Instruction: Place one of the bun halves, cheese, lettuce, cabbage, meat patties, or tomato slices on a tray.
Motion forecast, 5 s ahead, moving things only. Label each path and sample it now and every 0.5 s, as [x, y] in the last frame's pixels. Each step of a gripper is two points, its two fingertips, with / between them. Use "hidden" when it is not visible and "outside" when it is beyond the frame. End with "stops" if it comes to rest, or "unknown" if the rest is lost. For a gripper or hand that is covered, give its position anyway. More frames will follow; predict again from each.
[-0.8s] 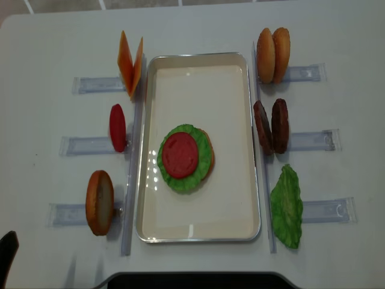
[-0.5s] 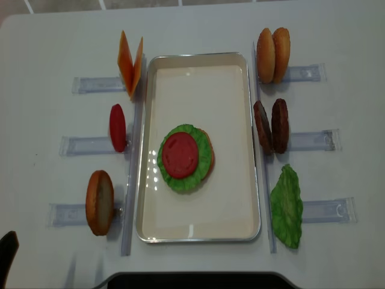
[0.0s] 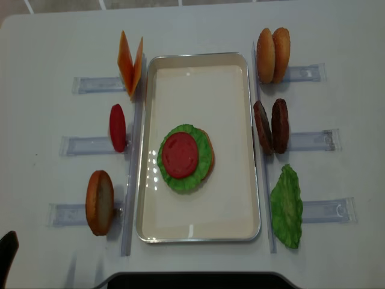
brown meat patty: [263, 128] [263, 128] [263, 128] [263, 128] [263, 128] [263, 128] [263, 128] [263, 128] [263, 128] [263, 128] [260, 118]
right gripper: outside outside outside outside [323, 72]/[346, 68] [255, 77]/[282, 71] [241, 102]/[266, 95] [248, 120]/[274, 111] [250, 133]/[274, 123] [255, 130]/[268, 125] [255, 117]/[263, 114]

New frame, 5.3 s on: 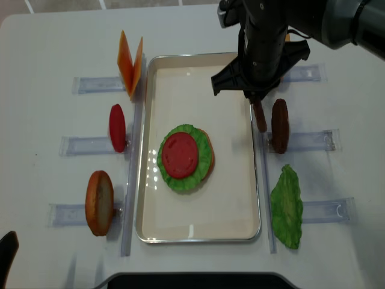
brown meat patty: [257, 106] [202, 129] [172, 111] [169, 137] [173, 145] [176, 150] [180, 152] stops
right gripper: [252, 103]/[260, 101] [200, 123]/[208, 123] [174, 103]/[180, 105] [172, 128]/[177, 131] [175, 137]/[180, 140] [176, 140]/[183, 142] [184, 112]/[204, 110] [199, 48]/[224, 42] outside [381, 52]/[384, 48] outside

